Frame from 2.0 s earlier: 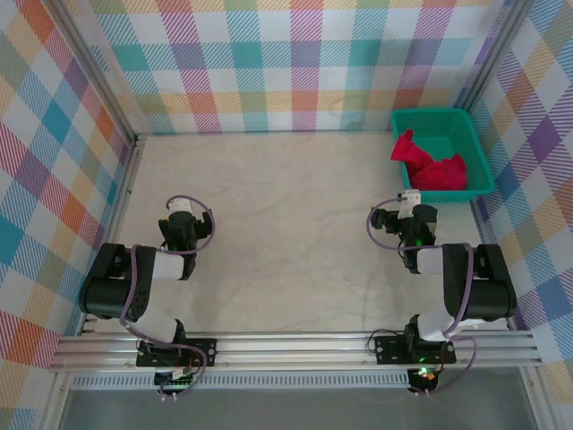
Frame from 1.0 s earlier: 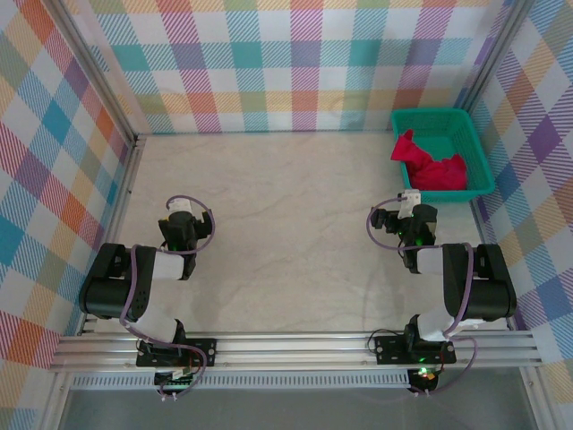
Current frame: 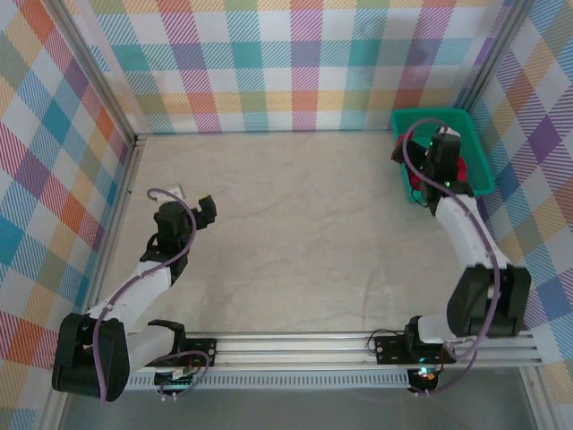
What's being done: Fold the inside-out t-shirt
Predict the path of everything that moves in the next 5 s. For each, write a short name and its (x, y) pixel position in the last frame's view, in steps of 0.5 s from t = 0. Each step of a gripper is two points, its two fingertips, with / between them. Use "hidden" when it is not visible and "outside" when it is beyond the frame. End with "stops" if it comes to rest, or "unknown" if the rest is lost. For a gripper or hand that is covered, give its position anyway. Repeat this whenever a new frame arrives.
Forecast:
red t-shirt: (431, 167) (429, 167) (425, 166) (407, 161) (347, 139) (295, 190) (293, 190) (292, 190) (295, 185) (292, 192) (289, 199)
green plastic basket: (441, 153) (441, 153) (439, 155) (427, 159) stops
robot's left gripper: (173, 207)/(204, 198) (160, 229)/(188, 211) (166, 226)/(192, 209) (198, 210)/(222, 197) (182, 200)/(209, 184) (202, 208)/(228, 196) (236, 234)/(258, 225) (250, 221)/(266, 214) (243, 196)/(244, 196) (218, 154)/(218, 154) (210, 200)/(231, 193)
robot's right gripper: (406, 147)/(435, 162) (424, 162)/(439, 177) (428, 166)/(429, 167) (413, 148)/(414, 149) (373, 106)/(374, 106) (299, 149)/(317, 153) (309, 186)/(323, 189) (301, 197)/(311, 200) (314, 175)/(314, 175) (315, 142)/(316, 142) (318, 176)/(336, 179)

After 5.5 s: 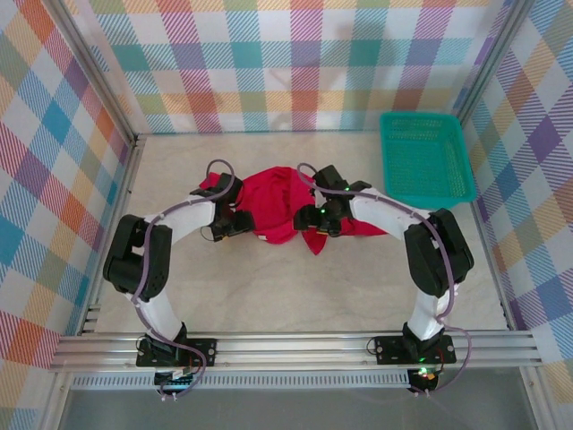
red t-shirt: (286, 206) (286, 206) (283, 210) (279, 217) (276, 223) (276, 223) (273, 205) (278, 215) (291, 226) (298, 232) (296, 228)
robot's left gripper: (227, 235)/(248, 229) (235, 230)/(236, 230) (195, 192)/(195, 191) (178, 178)/(178, 178) (188, 220)/(209, 211) (225, 227)/(243, 219) (217, 201)/(234, 194) (216, 224)/(235, 217) (226, 201)/(241, 193) (250, 196)/(268, 191) (229, 202)/(245, 196)
robot's right gripper: (298, 227)/(318, 230) (305, 218)/(306, 218) (332, 177)/(333, 177) (351, 116)/(363, 118) (318, 192)/(336, 193) (319, 216)/(336, 220) (334, 212)/(348, 215) (322, 188)/(335, 191) (308, 238)/(319, 240) (302, 215)/(315, 217) (313, 188)/(325, 190)

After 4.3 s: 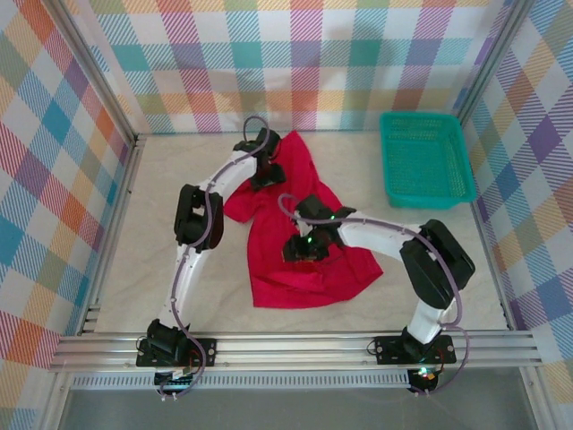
red t-shirt: (298, 233) (297, 230) (296, 227) (296, 224) (303, 223) (300, 216) (285, 204) (279, 199) stops
robot's left gripper: (261, 187)/(277, 181) (231, 201)/(247, 196) (229, 201)/(244, 196) (201, 198)/(214, 193) (240, 203)/(258, 199) (241, 186)/(256, 181) (241, 209)/(262, 208) (242, 240)/(261, 240) (246, 236)/(255, 236) (239, 231)/(258, 233) (246, 232)/(261, 233)
robot's right gripper: (288, 258)/(301, 258) (312, 182)/(324, 184) (320, 187)/(320, 187) (357, 180)/(358, 180) (336, 200)/(348, 202) (327, 185)/(336, 188) (335, 194)/(346, 197) (331, 226)/(343, 229) (329, 228)/(339, 230) stops

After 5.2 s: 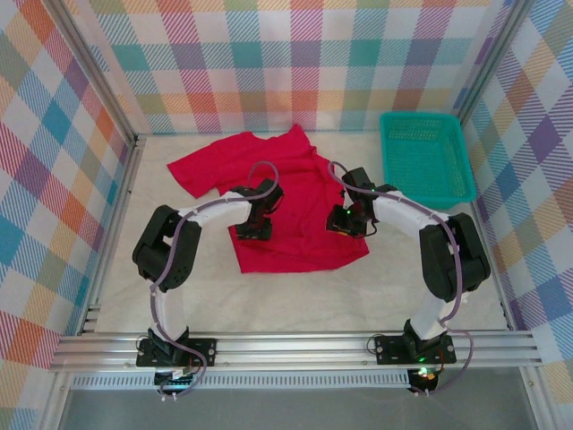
robot's left gripper: (248, 235)/(260, 237) (254, 230)/(255, 230) (250, 233)/(259, 234) (253, 238)/(254, 239) (255, 225)/(256, 225) (257, 212)/(258, 212) (257, 217)/(257, 217) (253, 219)/(253, 219) (253, 218)/(253, 218) (253, 218)/(253, 218) (243, 221)/(267, 220)
robot's right gripper: (329, 229)/(338, 231) (329, 230)/(338, 232) (329, 230)/(338, 232) (329, 230)/(338, 232) (329, 229)/(337, 231) (302, 249)/(312, 251) (290, 237)/(303, 238) (302, 227)/(303, 227) (289, 235)/(305, 232) (297, 236)/(298, 236) (291, 222)/(291, 222)

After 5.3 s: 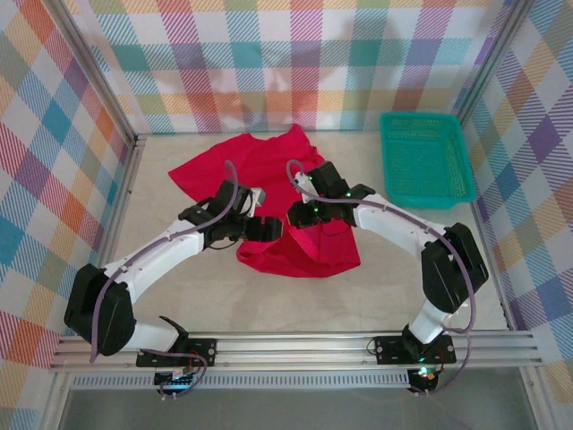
red t-shirt: (278, 200) (278, 200) (278, 200) (278, 200) (278, 200) (278, 199) (278, 199) (278, 198) (276, 196) (271, 190) (264, 184)
robot's left gripper: (254, 228)/(277, 230) (251, 232)/(274, 235) (259, 226)/(259, 226) (252, 225)/(253, 225) (257, 225)/(258, 225) (268, 216)/(269, 216) (272, 210)/(273, 210) (272, 205)/(272, 205) (268, 202)/(268, 202) (276, 201)/(276, 201) (273, 188)/(274, 187)
robot's right gripper: (289, 219)/(290, 219) (289, 218)/(289, 218) (295, 216)/(296, 216) (293, 216)/(293, 216) (299, 216)/(299, 216) (308, 216)/(308, 216) (316, 211)/(324, 212) (280, 245)/(283, 246) (329, 188)/(333, 190) (278, 221)/(283, 223) (238, 171)/(255, 184)

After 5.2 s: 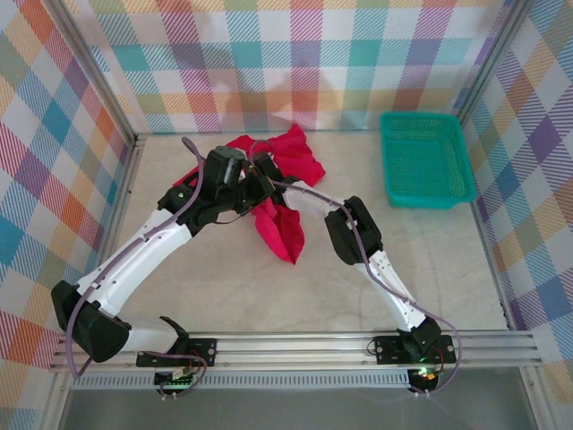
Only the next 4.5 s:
red t-shirt: (261, 182) (266, 188) (266, 194) (264, 192) (260, 184) (260, 184) (263, 187) (262, 186) (253, 182) (264, 195)
robot's left gripper: (271, 189)/(271, 188) (234, 180)/(235, 180) (216, 195)/(217, 194) (223, 183)/(223, 183) (227, 173)/(227, 172) (228, 175)/(228, 174) (244, 183)/(244, 182) (244, 177)/(244, 177) (241, 173)/(242, 173) (210, 172)/(211, 171)
robot's right gripper: (239, 178)/(250, 186) (266, 193)/(266, 193) (274, 184)/(274, 184) (249, 229)/(251, 230) (246, 183)/(252, 184) (303, 196)/(312, 199) (277, 195)/(287, 199) (239, 199)/(254, 206) (234, 189)/(236, 190) (265, 180)/(266, 180)

